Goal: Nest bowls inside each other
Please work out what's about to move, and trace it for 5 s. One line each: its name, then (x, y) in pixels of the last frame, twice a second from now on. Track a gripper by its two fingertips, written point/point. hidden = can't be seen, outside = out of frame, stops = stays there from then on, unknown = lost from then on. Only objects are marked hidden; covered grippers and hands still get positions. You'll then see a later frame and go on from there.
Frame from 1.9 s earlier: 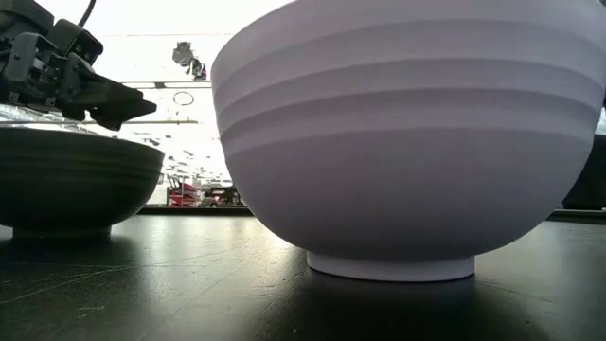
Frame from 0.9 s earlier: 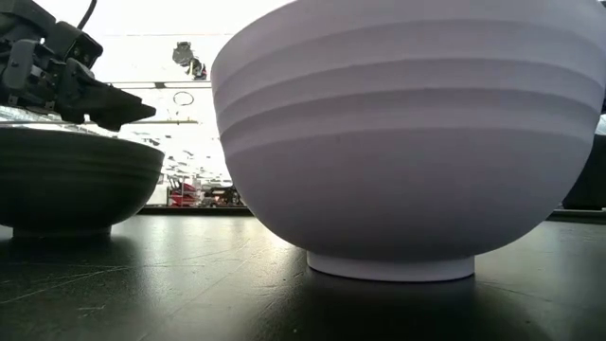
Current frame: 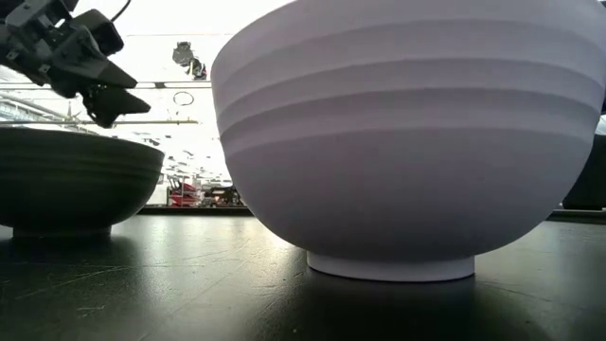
black ribbed bowl: (62, 181) (62, 181) (62, 181) (71, 182) (79, 183) (105, 144) (135, 95) (165, 45) (132, 59) (125, 65) (151, 22)
left gripper: (136, 83)/(150, 108) (110, 107)/(125, 145) (93, 154)/(112, 169) (94, 172)/(107, 180) (94, 191)/(103, 192) (112, 150)/(120, 152) (134, 94)/(141, 99) (156, 38)/(163, 45) (121, 49)/(129, 57) (119, 57)/(127, 64) (145, 25)/(151, 33)

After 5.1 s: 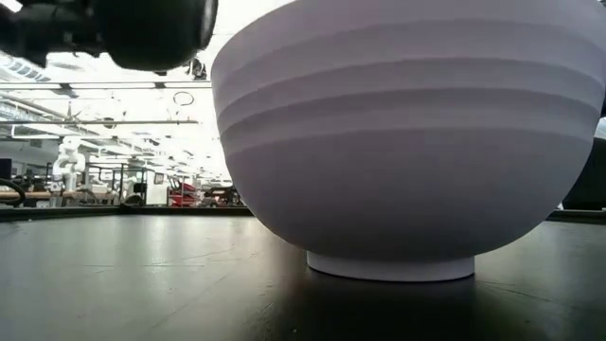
black ribbed bowl: (156, 13) (260, 24) hidden hidden hidden hidden hidden hidden hidden hidden hidden
left gripper: (150, 19)/(155, 27) (254, 27)/(259, 33) (298, 49)/(303, 55) (305, 62)/(310, 68) (305, 77)/(309, 82) (303, 82)/(308, 87) (303, 90)/(308, 95) (299, 95)/(304, 99) (295, 95)/(300, 99) (297, 95)/(302, 99) (301, 94)/(305, 99)

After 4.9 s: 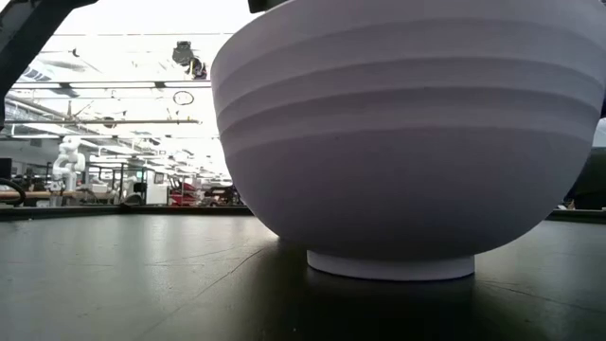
black ribbed bowl: hidden hidden hidden hidden hidden hidden (274, 91) (281, 85) (284, 83) hidden hidden
white ribbed bowl: hidden hidden hidden hidden hidden (295, 187) (276, 186) (278, 179) (281, 178) (281, 186) (281, 186)
black ribbed bowl: hidden hidden hidden hidden hidden hidden (275, 114) (282, 108) (285, 106) (283, 115) (283, 115)
left gripper: (298, 95)/(303, 99) (307, 91)/(312, 96) (303, 91)/(307, 96) (301, 91)/(305, 96) (298, 91)/(303, 96) (296, 91)/(301, 96) (282, 89)/(288, 93) (286, 83)/(292, 87) (290, 82)/(295, 86) (290, 88)/(295, 91) (289, 89)/(295, 93)

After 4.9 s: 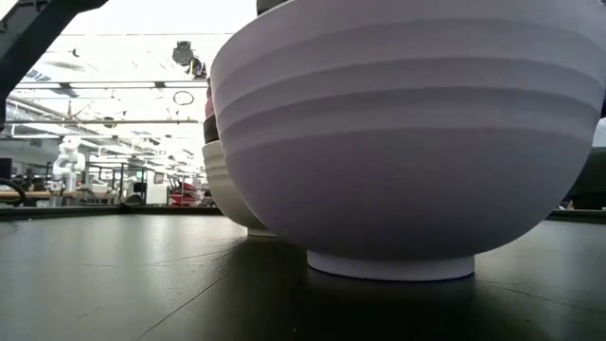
left gripper: (290, 89)/(295, 93) (288, 90)/(294, 94) (286, 91)/(292, 94) (282, 89)/(287, 93) (277, 86)/(283, 91) (278, 84)/(285, 91) (279, 80)/(287, 94) (283, 62)/(291, 84) (281, 28)/(289, 56) (226, 66)/(236, 89) (170, 103)/(183, 122)

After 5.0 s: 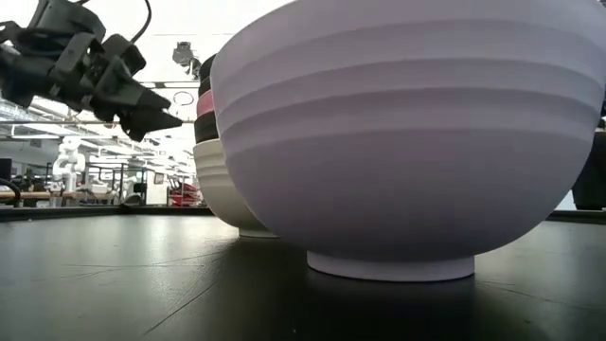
left gripper: (170, 103)/(183, 122) (163, 94)/(175, 112) (156, 85)/(168, 101) (150, 82)/(160, 97) (148, 107)/(159, 120) (148, 118)/(160, 129) (149, 119)/(160, 131) (148, 118)/(160, 130) (147, 117)/(159, 129) stops

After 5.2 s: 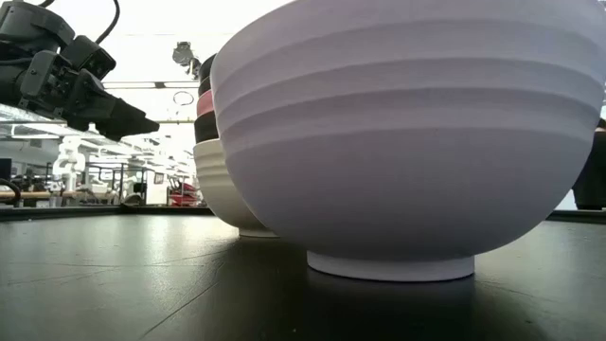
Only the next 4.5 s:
lavender ribbed bowl: (405, 127) (395, 125) (368, 119) (351, 114) (365, 118) (420, 85) (468, 23) (473, 0) hidden (365, 0)
right gripper: outside outside outside outside outside outside outside (439, 29)/(445, 57) (398, 12)/(406, 40) (377, 17)/(386, 44)

